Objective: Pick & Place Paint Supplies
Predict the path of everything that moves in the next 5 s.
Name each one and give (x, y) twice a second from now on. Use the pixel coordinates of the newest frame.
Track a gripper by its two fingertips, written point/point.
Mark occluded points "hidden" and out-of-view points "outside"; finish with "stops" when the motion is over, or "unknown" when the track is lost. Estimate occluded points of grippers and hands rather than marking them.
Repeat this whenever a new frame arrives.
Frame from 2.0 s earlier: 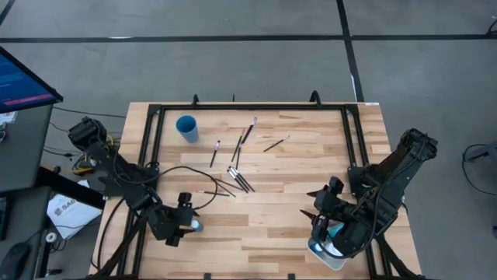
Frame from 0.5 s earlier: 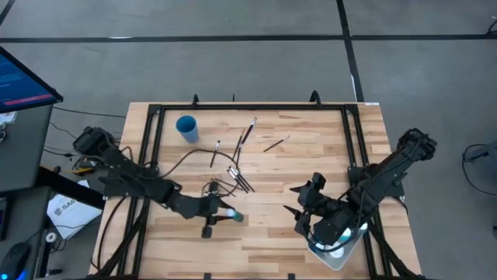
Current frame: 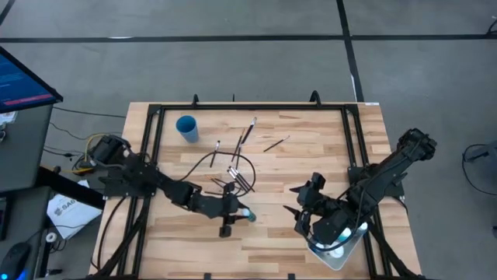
robot's left gripper: (249, 210)/(249, 217) (248, 212)/(248, 219) (247, 211)/(246, 222) (230, 201)/(227, 217) (214, 200)/(210, 215) (196, 199)/(192, 210) (194, 202)/(191, 208) (193, 204)/(192, 206) (193, 205)/(193, 205) stops
robot's right gripper: (284, 205)/(290, 190) (281, 206)/(287, 191) (278, 206)/(284, 192) (257, 218)/(258, 202) (246, 219)/(247, 203) (243, 219)/(244, 204) (242, 222)/(243, 207) (246, 222)/(247, 207) (245, 220)/(246, 208) (247, 218)/(247, 212) (250, 221)/(250, 214)

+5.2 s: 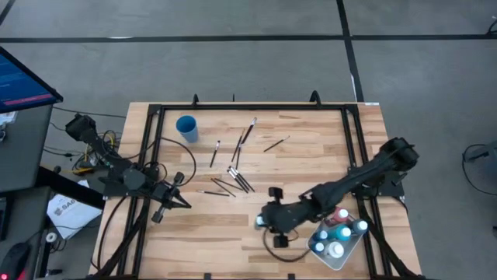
green paint bottle: (259, 222) (293, 219) (321, 218) (329, 222) (331, 227) hidden hidden hidden (330, 234) stops
robot's left gripper: (191, 208)/(191, 208) (192, 206)/(192, 206) (192, 205)/(192, 205) (193, 204)/(193, 204) (193, 204)/(193, 204) (193, 204)/(193, 204) (193, 204)/(193, 204) (193, 204)/(193, 204) (193, 204)/(193, 204) (193, 188)/(193, 188) (201, 189)/(201, 190)
robot's right gripper: (259, 224)/(258, 217) (300, 217)/(300, 210) (320, 217)/(322, 211) (327, 219)/(330, 213) (328, 225)/(331, 219) (326, 228)/(329, 221) (326, 231)/(329, 224) (327, 232)/(331, 225) (326, 232)/(331, 224) (317, 222)/(320, 208) (329, 171)/(330, 158)

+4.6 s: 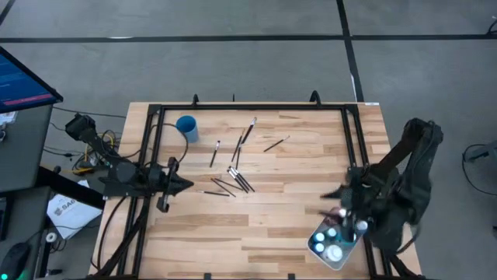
short black paintbrush: (214, 154) (214, 154) (214, 154) (214, 154) (214, 154) (214, 154) (214, 154) (213, 154) (213, 155) (205, 141) (193, 122)
robot's left gripper: (194, 184)/(194, 184) (205, 199)/(204, 199) (216, 185)/(216, 185) (219, 153)/(219, 154) (217, 150)/(222, 154) (216, 150)/(221, 154) (214, 149)/(219, 153) (214, 147)/(220, 150) (218, 151)/(219, 151) (228, 144)/(228, 144) (199, 115)/(199, 115)
robot's right gripper: (318, 212)/(320, 198) (332, 165)/(333, 153) (339, 179)/(336, 171) (333, 186)/(330, 179) (332, 194)/(329, 188) (328, 194)/(326, 189) stops

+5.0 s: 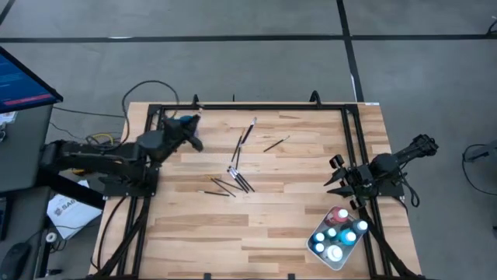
short black paintbrush: (193, 122) (185, 117) (182, 114) (186, 115) (187, 118) hidden (188, 128) stops
robot's left gripper: (199, 115)/(199, 115) (183, 112)/(183, 112) (184, 109)/(185, 109) (187, 108)/(187, 108) (188, 110)/(189, 110) (187, 110)/(192, 112) (214, 127)/(219, 131) (219, 158)/(222, 162) (207, 191)/(209, 196) (197, 190)/(198, 196) (199, 186)/(200, 194)

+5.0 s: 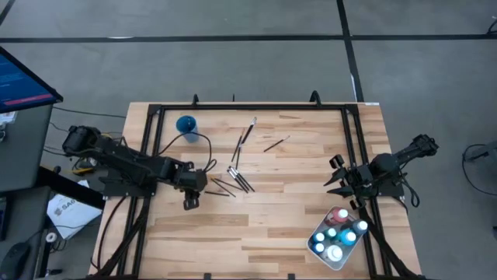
thin black paintbrush: (214, 193) (214, 193) (214, 188) (215, 184) (205, 147) (190, 130) stops
robot's left gripper: (199, 186)/(200, 194) (200, 187)/(201, 195) (200, 191)/(200, 191) (201, 193)/(201, 193) (203, 161)/(203, 161) (191, 141)/(191, 141) (191, 141)/(191, 141) (193, 141)/(193, 141) (193, 145)/(193, 145) (193, 138)/(193, 138) (194, 130)/(194, 130)

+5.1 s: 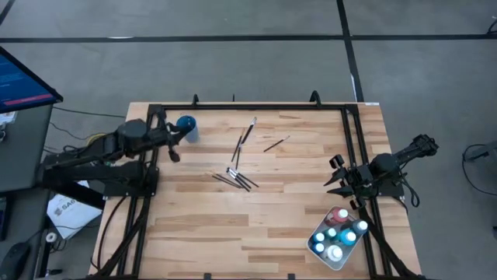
robot's left gripper: (192, 127)/(192, 127) (196, 125)/(196, 124) (195, 124)/(195, 124) (195, 123)/(193, 120) (201, 90)/(198, 88) (247, 120)/(247, 120) (242, 122)/(242, 123) (241, 126)/(246, 129) (239, 133)/(244, 135) (242, 128)/(248, 131) (239, 129)/(245, 132)

